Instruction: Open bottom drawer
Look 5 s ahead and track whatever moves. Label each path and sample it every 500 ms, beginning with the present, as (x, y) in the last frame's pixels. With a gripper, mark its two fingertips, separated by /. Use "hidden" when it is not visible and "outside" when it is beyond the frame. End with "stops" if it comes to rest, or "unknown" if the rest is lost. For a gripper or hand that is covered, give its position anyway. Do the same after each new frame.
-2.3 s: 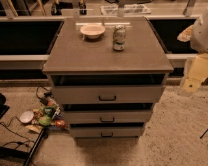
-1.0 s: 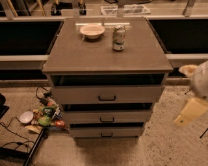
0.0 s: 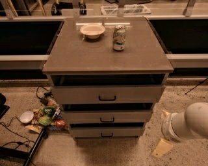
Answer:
robot gripper with yellow fingers: (162, 111)/(154, 156) (157, 114)/(150, 158) (143, 123)/(139, 163) (135, 128)/(133, 165) (127, 133)/(128, 165) (125, 133)/(126, 165) (122, 133)/(122, 165) (119, 133)/(119, 162) (119, 131)/(119, 159) (122, 128)/(121, 154) (124, 125)/(123, 149)

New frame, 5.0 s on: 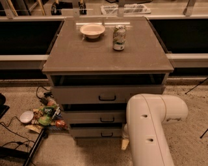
robot gripper with yellow fingers: (124, 125)/(123, 149) (123, 126)/(122, 148) (122, 129)/(122, 145) (123, 131)/(123, 143) (124, 132)/(124, 143) (124, 132)/(124, 143) (124, 132)/(124, 147) (124, 131)/(124, 153) (124, 130)/(124, 156) (123, 130)/(123, 154) (122, 134)/(122, 153)

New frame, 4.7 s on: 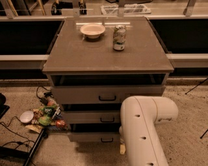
gray drawer with black handle: (107, 133) (107, 135) (107, 138) (107, 139) (107, 139) (107, 139) (107, 139) (107, 140) (107, 143) stops
robot gripper with yellow fingers: (123, 130)/(122, 154) (122, 135)/(122, 152) (122, 140)/(123, 153) (122, 143)/(123, 155) (122, 143)/(123, 155) (122, 142)/(122, 156) (122, 141)/(122, 158) (124, 143)/(124, 161) (126, 149)/(126, 161) (127, 153)/(127, 163) (127, 153)/(127, 163)

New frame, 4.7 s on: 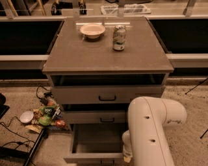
gray drawer with black handle: (107, 144) (107, 144) (107, 145) (107, 145) (107, 146) (107, 147) (107, 149) stops
robot gripper with yellow fingers: (127, 152)/(127, 162) (127, 153)/(127, 163) (127, 154)/(127, 164) (128, 155)/(128, 165) (129, 156)/(128, 165) (132, 160)/(131, 165) (132, 165)/(132, 165) (133, 165)/(132, 165) stops

